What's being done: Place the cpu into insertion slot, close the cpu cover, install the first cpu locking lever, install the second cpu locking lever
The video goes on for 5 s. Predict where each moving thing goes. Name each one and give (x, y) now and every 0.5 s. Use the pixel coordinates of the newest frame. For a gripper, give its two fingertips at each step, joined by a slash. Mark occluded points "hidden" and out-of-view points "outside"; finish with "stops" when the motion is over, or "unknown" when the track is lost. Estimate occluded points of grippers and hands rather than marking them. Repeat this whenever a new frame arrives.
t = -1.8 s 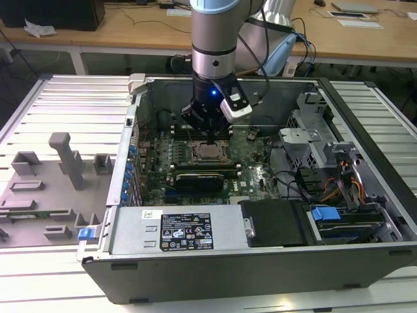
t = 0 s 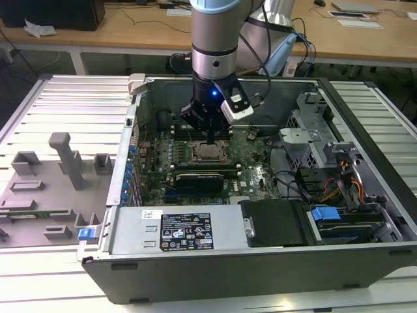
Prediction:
gripper: (211, 142)/(211, 142) (211, 142)/(211, 142) (211, 142)/(211, 142) (208, 142)/(208, 142) (203, 141)/(202, 141) (189, 141)/(189, 141) (184, 140)/(184, 140) (184, 137)/(184, 137) (183, 136)/(183, 136) (183, 135)/(183, 135) (180, 134)/(180, 134)

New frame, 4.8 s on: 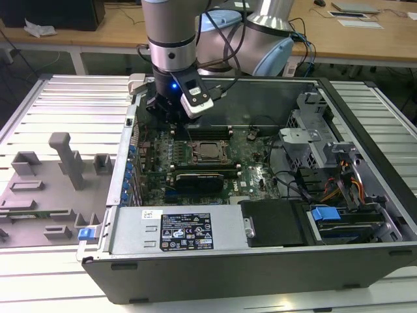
metal CPU locking lever: (189, 134) (189, 134) (189, 134) (189, 134) (190, 134) (192, 133) (203, 135) stops
gripper: (182, 135)/(182, 135) (180, 133)/(180, 133) (180, 133)/(180, 133) (179, 128)/(179, 128) (179, 123)/(179, 123) (187, 123)/(186, 123) (197, 123)/(197, 123) (199, 125)/(199, 125) (206, 126)/(205, 126) (208, 126)/(207, 126) (209, 128)/(209, 128)

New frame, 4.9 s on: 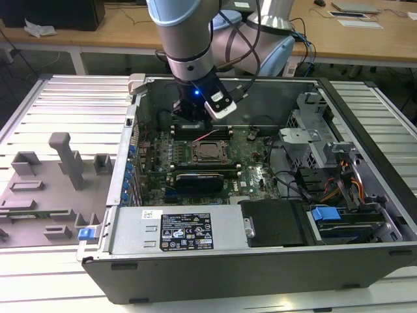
gripper: (209, 128)/(209, 128) (209, 131)/(209, 131) (210, 131)/(210, 131) (211, 131)/(211, 131) (212, 132)/(212, 132) (212, 131)/(212, 131) (212, 130)/(212, 130) (212, 131)/(212, 131) (213, 134)/(212, 134) stops

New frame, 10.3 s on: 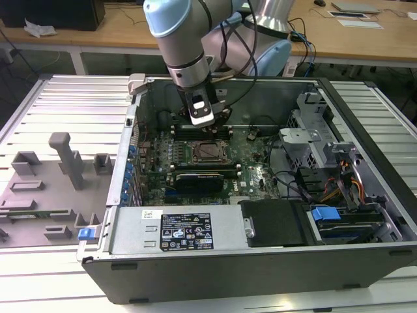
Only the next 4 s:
gripper: (214, 138)/(214, 138) (214, 139)/(214, 139) (214, 139)/(214, 139) (215, 136)/(215, 136) (215, 131)/(215, 131) (216, 123)/(216, 123) (214, 124)/(214, 124) (207, 125)/(207, 125) (201, 126)/(201, 126)

